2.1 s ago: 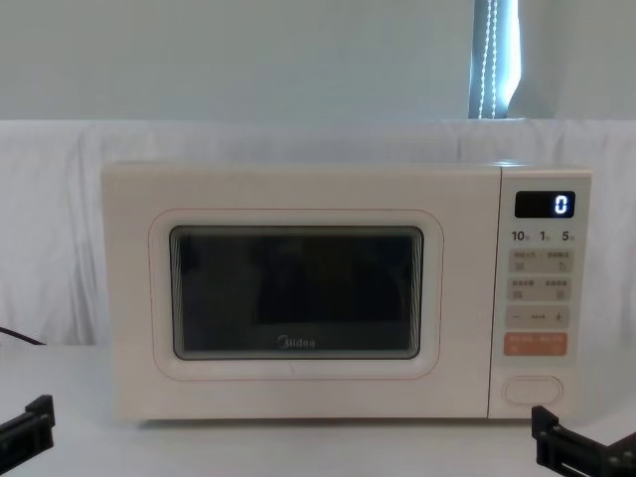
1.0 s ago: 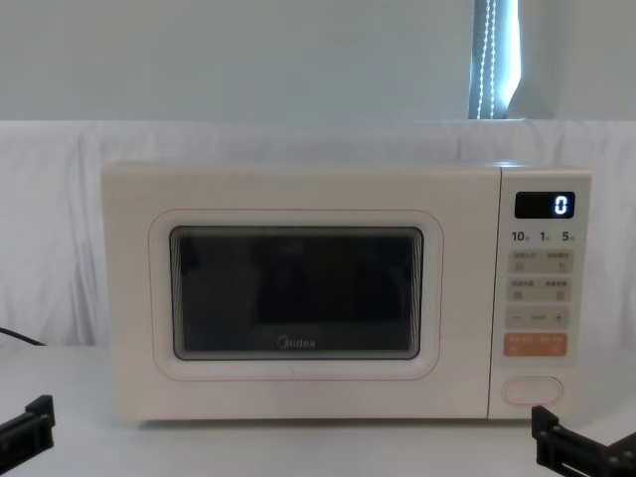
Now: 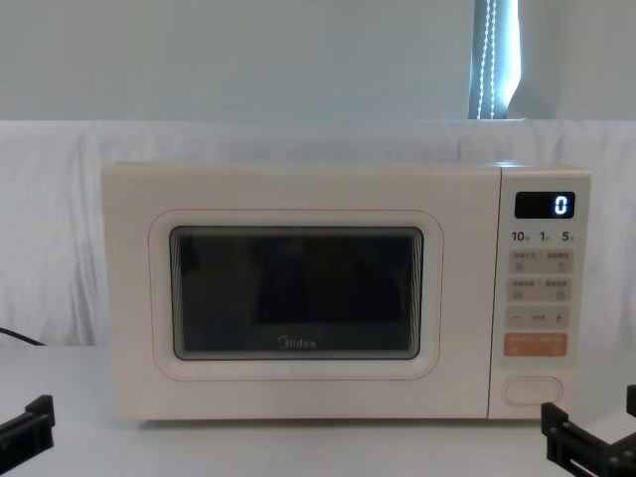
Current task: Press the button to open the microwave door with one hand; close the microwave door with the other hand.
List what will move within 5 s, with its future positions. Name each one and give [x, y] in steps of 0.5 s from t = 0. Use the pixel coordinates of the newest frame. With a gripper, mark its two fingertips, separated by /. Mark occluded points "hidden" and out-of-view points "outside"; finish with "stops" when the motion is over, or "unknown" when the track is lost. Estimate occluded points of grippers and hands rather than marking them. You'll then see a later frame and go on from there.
right black gripper: [549, 414]/[633, 397] [567, 411]/[623, 399] [585, 407]/[613, 401] [588, 401]/[599, 399] [568, 393]/[578, 392] [553, 390]/[562, 389] [548, 393]/[557, 392] [547, 391]/[555, 390] [542, 387]/[550, 386] stops

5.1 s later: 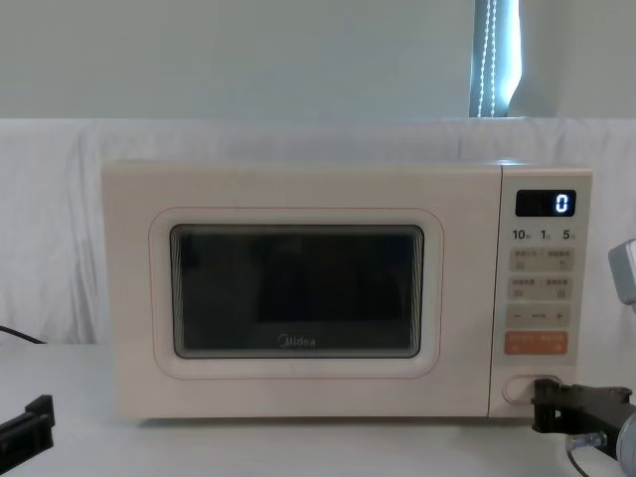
cream microwave door with window: [301, 293] [301, 293] [301, 293] [301, 302] [278, 319] [217, 332] [181, 340] stops
right black gripper: [539, 388]/[547, 387] [539, 390]/[547, 389] [535, 387]/[543, 386] [532, 385]/[540, 384] [534, 385]/[542, 384] [539, 386]/[547, 385] [543, 384]/[551, 383] [544, 378]/[553, 377] [547, 383]/[557, 382] [552, 391]/[562, 390] [553, 392]/[562, 391]

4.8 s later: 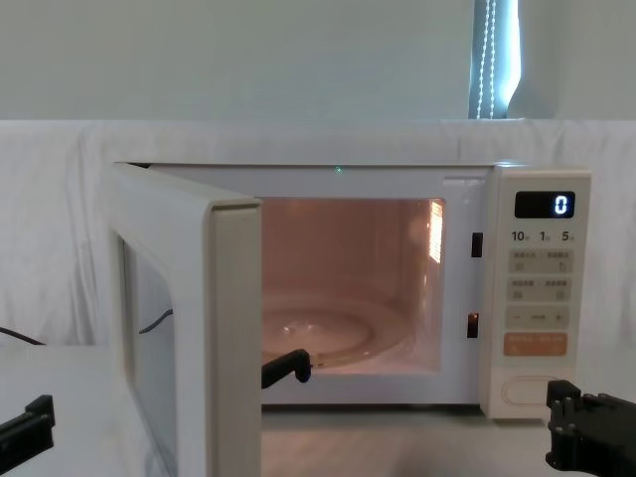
cream microwave door with window: [181, 340] [181, 340] [181, 340] [181, 340] [181, 340] [181, 340] [181, 340] [181, 340] [181, 340] [181, 340] [216, 338]
left black gripper: [47, 407]/[0, 415] [47, 407]/[0, 415] [45, 407]/[0, 415] [30, 407]/[0, 412] [2, 407]/[0, 409] outside outside [22, 331]/[12, 330] [47, 292]/[37, 290] [103, 243]/[93, 241] [152, 227]/[143, 225]

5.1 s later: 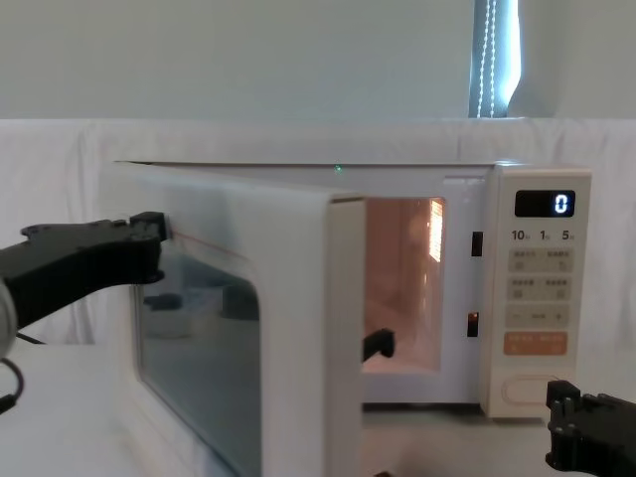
cream microwave door with window: [225, 338] [264, 332] [289, 324] [300, 315] [305, 307] [305, 300] [304, 296] [304, 294] stops
left black gripper: [162, 226]/[152, 224] [209, 221]/[199, 219] [251, 216]/[241, 214] [279, 207]/[270, 206] [301, 204]/[292, 203] [316, 196]/[307, 195] [317, 190]/[308, 190] [319, 188]/[310, 188] [321, 190]/[313, 190] [325, 192]/[316, 192] [327, 192]/[318, 192]

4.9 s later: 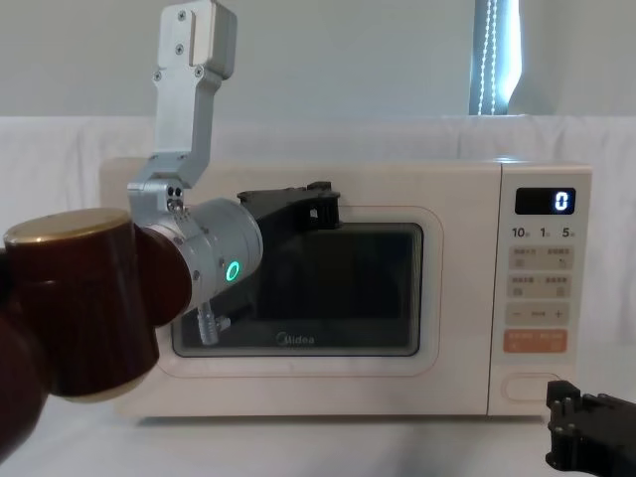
left black gripper: [330, 192]/[321, 192] [306, 201]/[297, 201] [237, 247]/[227, 247] [156, 322]/[145, 322] [115, 361]/[104, 361] [108, 370]/[97, 370] stops
right black gripper: [553, 392]/[562, 391] [553, 392]/[562, 391] [553, 392]/[562, 391] [553, 392]/[562, 391] [553, 392]/[562, 391] [553, 392]/[562, 391] [553, 392]/[562, 391] [550, 392]/[564, 390] [527, 392]/[577, 386] [508, 395]/[595, 384] [506, 396]/[598, 384]

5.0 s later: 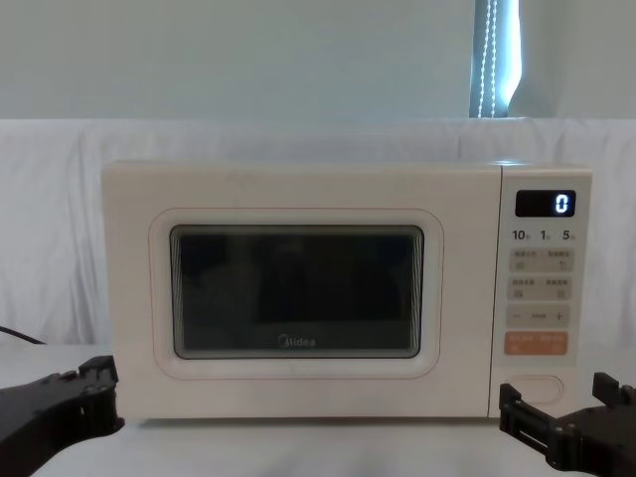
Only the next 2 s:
left black gripper: [109, 369]/[98, 369] [133, 364]/[86, 368] [156, 361]/[66, 370] [159, 361]/[62, 370] [161, 361]/[60, 371]

